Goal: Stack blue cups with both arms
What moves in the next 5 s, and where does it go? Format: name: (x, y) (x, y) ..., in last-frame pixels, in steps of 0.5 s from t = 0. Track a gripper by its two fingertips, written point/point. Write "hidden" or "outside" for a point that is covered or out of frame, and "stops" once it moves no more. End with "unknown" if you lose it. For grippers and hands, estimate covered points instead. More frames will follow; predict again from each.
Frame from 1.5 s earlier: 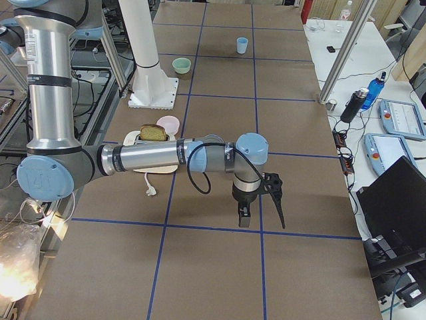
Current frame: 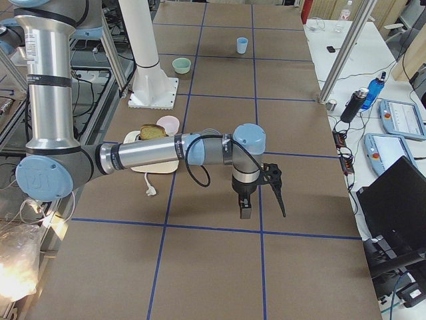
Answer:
robot's left gripper: outside outside outside outside (263, 1)/(261, 7) (255, 24)/(254, 29) (249, 35)/(248, 40) (245, 35)/(244, 38) (244, 38)/(243, 41) stops
robot's right gripper: (241, 195)/(243, 217) (246, 190)/(251, 212) (253, 185)/(260, 207) (259, 180)/(268, 201) (262, 170)/(267, 191) (260, 171)/(265, 192) (259, 172)/(264, 193) (258, 174)/(262, 195) stops

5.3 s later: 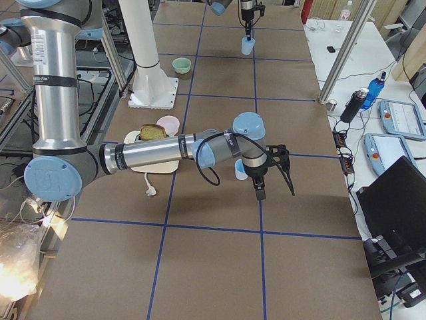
light blue cup: (248, 46) (242, 65) (236, 82) (231, 86) (229, 90) stops
robot's left gripper: (249, 40)/(249, 40) (246, 61)/(246, 62) (237, 76)/(237, 76) (232, 80)/(232, 81) (231, 84)/(230, 84) (230, 84)/(230, 84) (231, 80)/(230, 85) (242, 58)/(240, 65) (264, 16)/(260, 22) outside outside
robot's right gripper: (258, 177)/(261, 198) (258, 176)/(262, 197) (258, 174)/(262, 195) (258, 174)/(262, 195) (258, 174)/(262, 195) (258, 174)/(262, 195) (259, 174)/(262, 195) (257, 164)/(261, 185) (253, 153)/(257, 173) (250, 157)/(253, 175) (244, 161)/(248, 176)

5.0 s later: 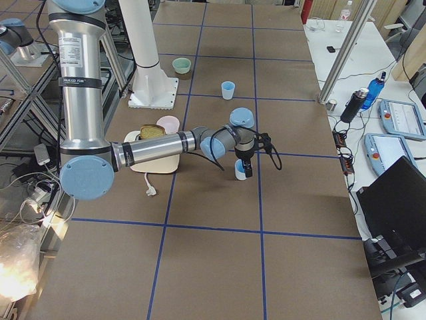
light blue cup: (242, 169) (243, 162) (244, 155) (245, 138) (247, 98) (244, 74) (234, 73) (229, 75) (227, 77) stops
robot's right gripper: (244, 161)/(248, 176) (240, 167)/(243, 179) (242, 170)/(242, 170) (249, 144)/(249, 144) (255, 98)/(255, 98) (237, 72)/(237, 72) (230, 73)/(230, 74) (226, 77)/(226, 77) (223, 77)/(223, 77) (223, 79)/(223, 79) (224, 81)/(224, 82)

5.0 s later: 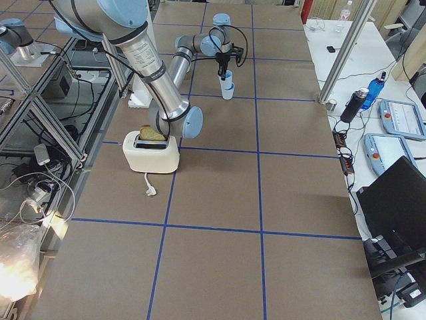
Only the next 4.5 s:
light blue cup: (226, 79) (228, 82) (228, 85) stops
robot's right gripper: (224, 81)/(224, 82) (225, 83)/(225, 83) (230, 75)/(228, 83) (257, 88)/(257, 100) (268, 141)/(274, 158) (243, 197)/(248, 218) (237, 206)/(242, 228) (236, 206)/(241, 228) (238, 210)/(243, 232) (241, 213)/(247, 235)

